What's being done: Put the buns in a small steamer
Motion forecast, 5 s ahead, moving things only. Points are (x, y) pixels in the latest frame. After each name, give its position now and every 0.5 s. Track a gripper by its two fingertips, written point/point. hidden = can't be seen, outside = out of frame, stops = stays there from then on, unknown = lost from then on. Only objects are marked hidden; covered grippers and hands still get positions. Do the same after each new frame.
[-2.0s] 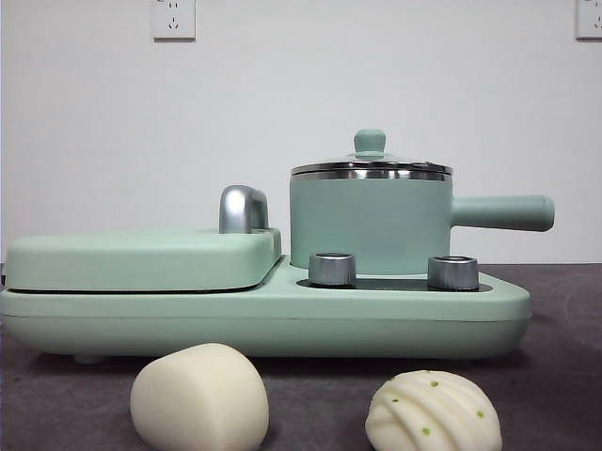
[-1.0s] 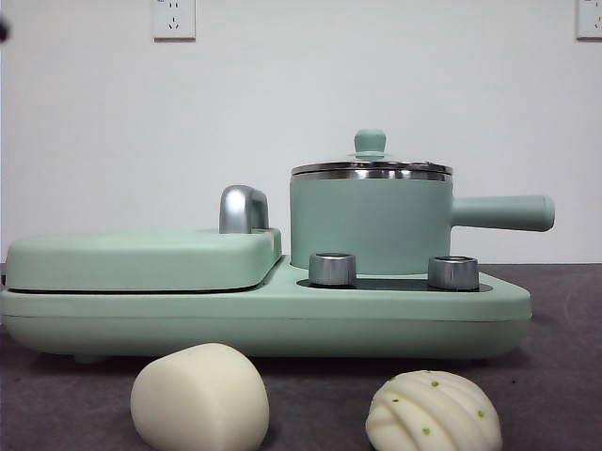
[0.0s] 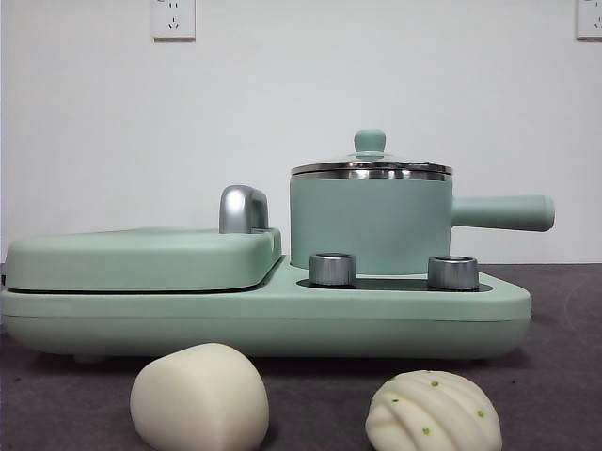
glass pot lid with green knob: (372, 159) (372, 159) (372, 159) (372, 159) (372, 159) (372, 159) (372, 159) (371, 155) (360, 138) (286, 84) (181, 53)
left gripper: outside outside outside (221, 55)/(268, 0) (262, 105)/(328, 59) (320, 130)/(386, 99) (352, 152)/(395, 139) (355, 146)/(386, 139) (344, 125)/(371, 119) (270, 64)/(296, 60) (167, 33)/(192, 32)

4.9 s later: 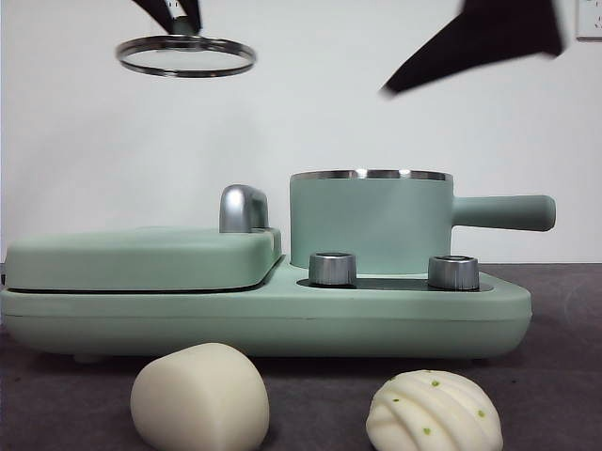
glass pot lid with green knob: (186, 53) (160, 56) (144, 57) stops
plain white bun: (199, 401) (199, 401) (197, 401) (178, 326) (269, 111) (335, 138) hidden hidden hidden hidden hidden
left gripper: (172, 33)/(198, 31) (145, 35)/(172, 34) (128, 37)/(156, 37) stops
right gripper: (329, 0)/(385, 91) (201, 245)/(303, 259) (139, 400)/(241, 365) (156, 316)/(213, 289) (252, 98)/(296, 86) (321, 128)/(354, 121) (331, 198)/(369, 194) (326, 135)/(380, 144) outside (482, 249)/(555, 266) (429, 361)/(504, 342)

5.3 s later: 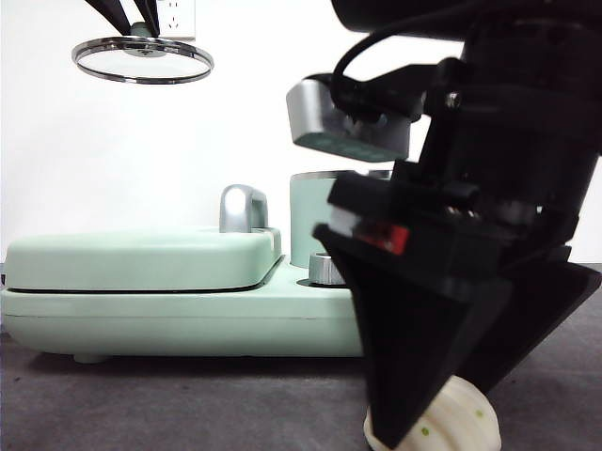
glass pot lid with green knob: (143, 57) (143, 57) (144, 57) (145, 56) (147, 56) (159, 55) (210, 46) (294, 35) (356, 71) (370, 119) (369, 148)
swirled bun with green flecks: (433, 418) (416, 342) (391, 126) (388, 166) hidden hidden hidden hidden hidden hidden hidden
left gripper: (128, 37)/(157, 37) (128, 37)/(157, 37) (129, 36)/(158, 36) (130, 36)/(159, 36) (131, 35)/(161, 35) (142, 33)/(172, 33) (193, 21)/(223, 20) (277, 5)/(310, 4) (336, 43)/(370, 41) (349, 98)/(382, 94) (350, 134)/(380, 129)
right gripper: (388, 447)/(465, 399) (396, 331)/(447, 303) (377, 120)/(413, 110) (377, 180)/(404, 173) (382, 172)/(423, 170) (388, 101)/(451, 109) outside outside outside outside outside

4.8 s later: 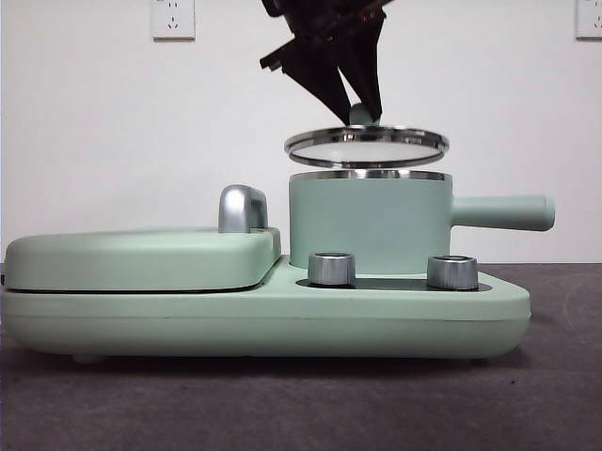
glass pot lid with green knob: (367, 142) (372, 157) stops
left gripper: (348, 125)/(378, 119) (355, 149)/(382, 145) (352, 146)/(380, 142) (279, 50)/(325, 22) (126, 16)/(162, 0) outside outside outside outside outside outside

